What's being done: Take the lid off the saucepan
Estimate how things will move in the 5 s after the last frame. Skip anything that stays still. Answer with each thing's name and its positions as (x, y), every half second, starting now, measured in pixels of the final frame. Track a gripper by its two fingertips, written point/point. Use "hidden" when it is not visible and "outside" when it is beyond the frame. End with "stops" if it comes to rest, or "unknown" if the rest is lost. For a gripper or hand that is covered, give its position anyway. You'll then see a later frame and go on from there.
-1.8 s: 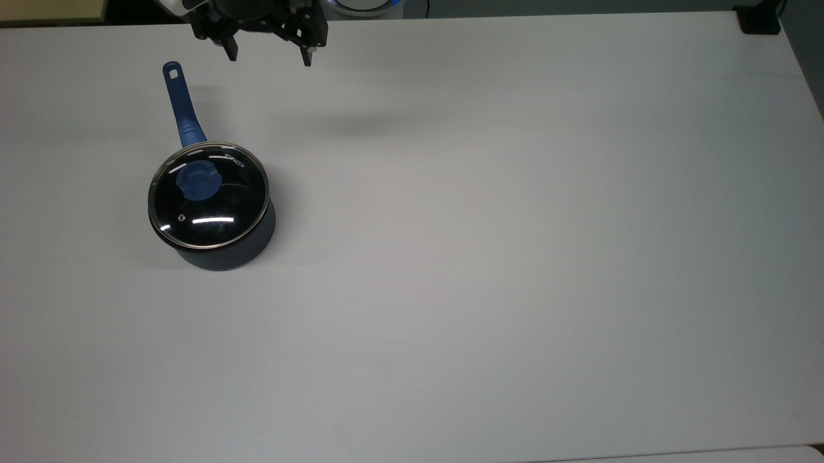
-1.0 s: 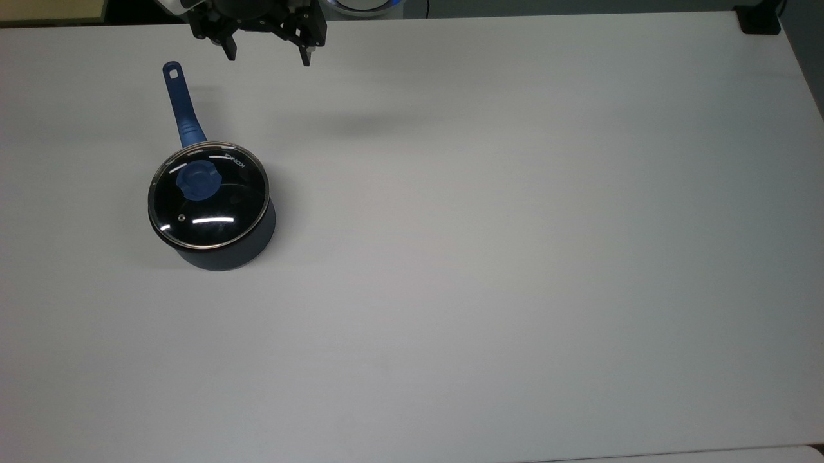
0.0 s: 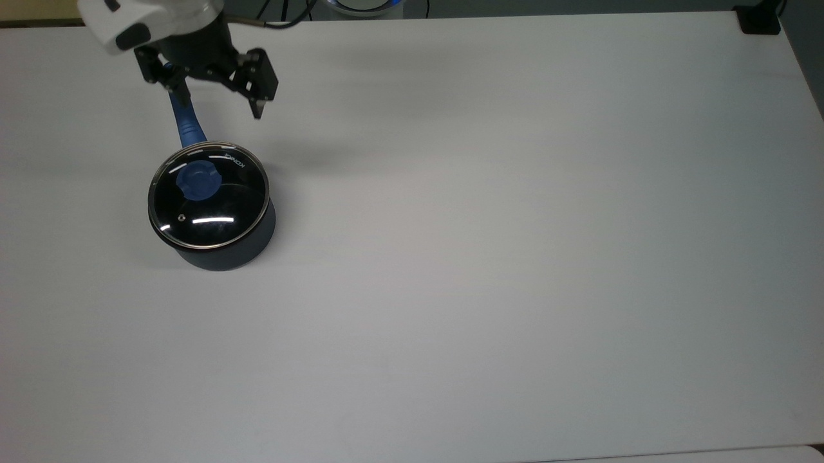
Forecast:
glass lid with blue knob: (209, 194) (209, 194) (209, 194) (209, 194) (209, 194) (210, 195) (216, 197) (207, 202) (197, 210) stops
gripper: (190, 103)/(256, 114) (167, 149)/(229, 166) (161, 154)/(222, 170) (166, 161)/(227, 176) (172, 169)/(231, 184) (180, 174)/(233, 188) (190, 180)/(230, 190) (169, 178)/(209, 188) (150, 159)/(194, 169) (196, 158)/(239, 164) (183, 153)/(235, 161)

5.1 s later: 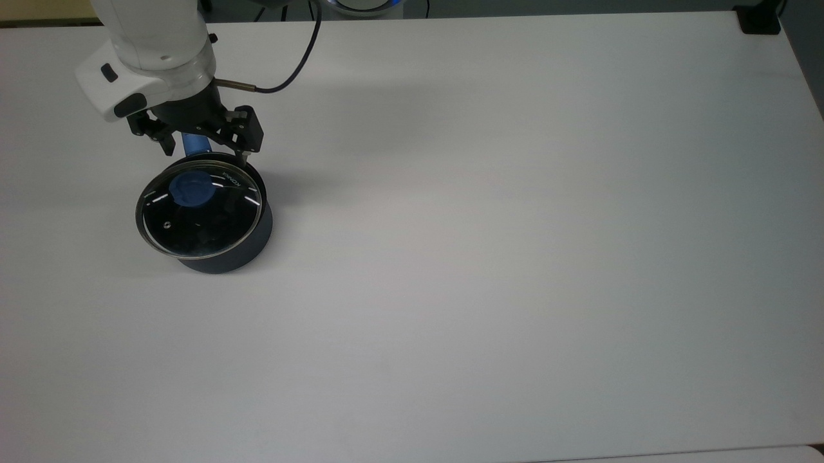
glass lid with blue knob: (200, 207) (200, 207) (200, 207) (200, 207) (200, 207) (200, 207) (202, 207) (208, 208) (197, 205) (194, 203) (225, 194)
gripper: (175, 149)/(240, 160) (157, 143)/(222, 156) (144, 141)/(208, 156) (158, 160)/(222, 171) (166, 175)/(230, 185) (168, 182)/(232, 189) (174, 189)/(225, 194) (178, 190)/(219, 195) (173, 190)/(214, 194) (153, 183)/(195, 188) (192, 178)/(235, 180)

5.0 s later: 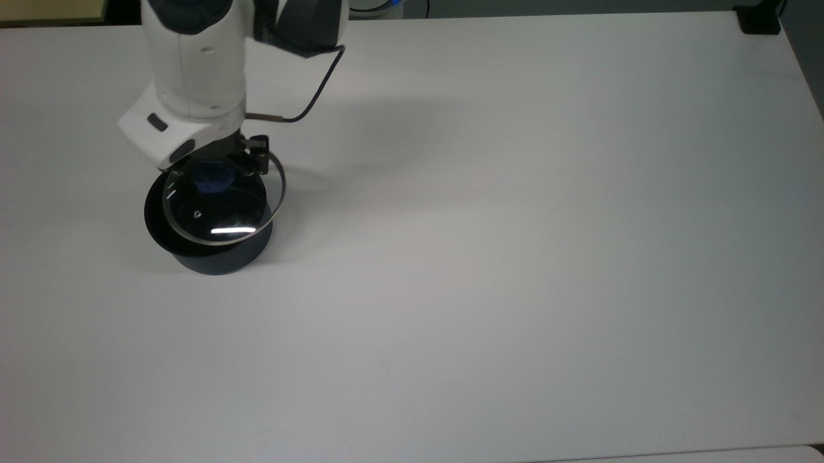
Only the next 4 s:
glass lid with blue knob: (224, 194) (265, 176) (342, 174) (362, 176) (376, 189) (385, 188) stops
gripper: (191, 179)/(233, 181) (230, 159)/(272, 159) (315, 160)/(354, 160) (342, 162)/(378, 165) (356, 174)/(391, 179) (366, 173)/(400, 179) (369, 175)/(404, 181) (357, 172)/(410, 183) (320, 153)/(380, 168)

